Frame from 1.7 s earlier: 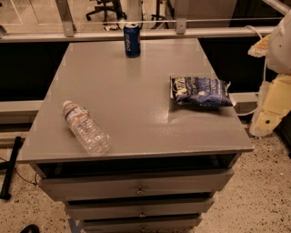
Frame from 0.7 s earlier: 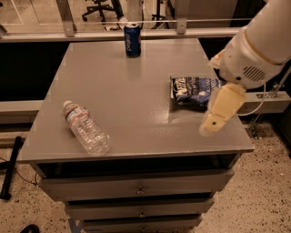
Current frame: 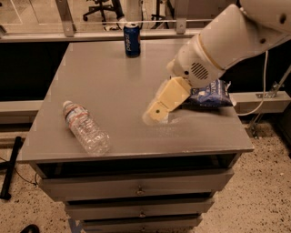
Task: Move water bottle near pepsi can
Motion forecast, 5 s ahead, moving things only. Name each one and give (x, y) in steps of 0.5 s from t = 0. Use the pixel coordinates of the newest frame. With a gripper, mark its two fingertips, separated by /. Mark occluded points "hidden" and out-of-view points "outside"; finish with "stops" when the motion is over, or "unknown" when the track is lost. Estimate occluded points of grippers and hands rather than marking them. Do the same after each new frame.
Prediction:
clear plastic water bottle: (86, 129) (86, 129) (86, 129) (86, 129) (86, 129) (87, 129) (84, 131) (80, 133) (78, 133) (93, 115) (109, 96)
robot gripper with yellow fingers: (148, 121)/(168, 67) (131, 125)/(156, 73) (114, 129)/(144, 79) (95, 135)/(128, 86) (76, 144)/(109, 96) (66, 151)/(98, 104) (65, 152)/(89, 115) (68, 149)/(84, 124) (72, 148)/(85, 126) (90, 130)/(100, 108) (108, 112)/(115, 91)

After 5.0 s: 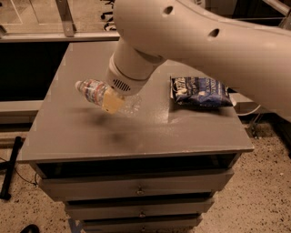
clear plastic water bottle: (109, 96) (117, 81) (125, 66) (128, 49) (128, 46) (130, 44) (132, 50) (132, 57) (129, 61) (128, 61) (129, 58)
robot gripper with yellow fingers: (108, 112)/(115, 91) (118, 97)/(124, 75) (128, 81)/(133, 60) (132, 64)/(136, 43) (135, 60)/(136, 39) (138, 58)/(137, 36) (142, 62)/(138, 42) (143, 67)/(138, 47) (139, 70)/(133, 51) (138, 68)/(131, 50) (139, 64)/(132, 47)

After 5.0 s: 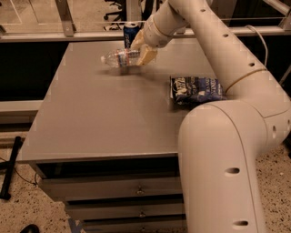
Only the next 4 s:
clear plastic water bottle: (129, 58) (132, 55) (135, 53) (138, 53) (142, 57) stops
robot gripper with yellow fingers: (139, 64)/(132, 47) (141, 62)/(135, 45) (144, 61)/(138, 43) (146, 61)/(140, 43) (152, 76)/(141, 26) (153, 73)/(142, 24) (157, 64)/(150, 14) (167, 54)/(165, 4) (184, 45)/(189, 1)

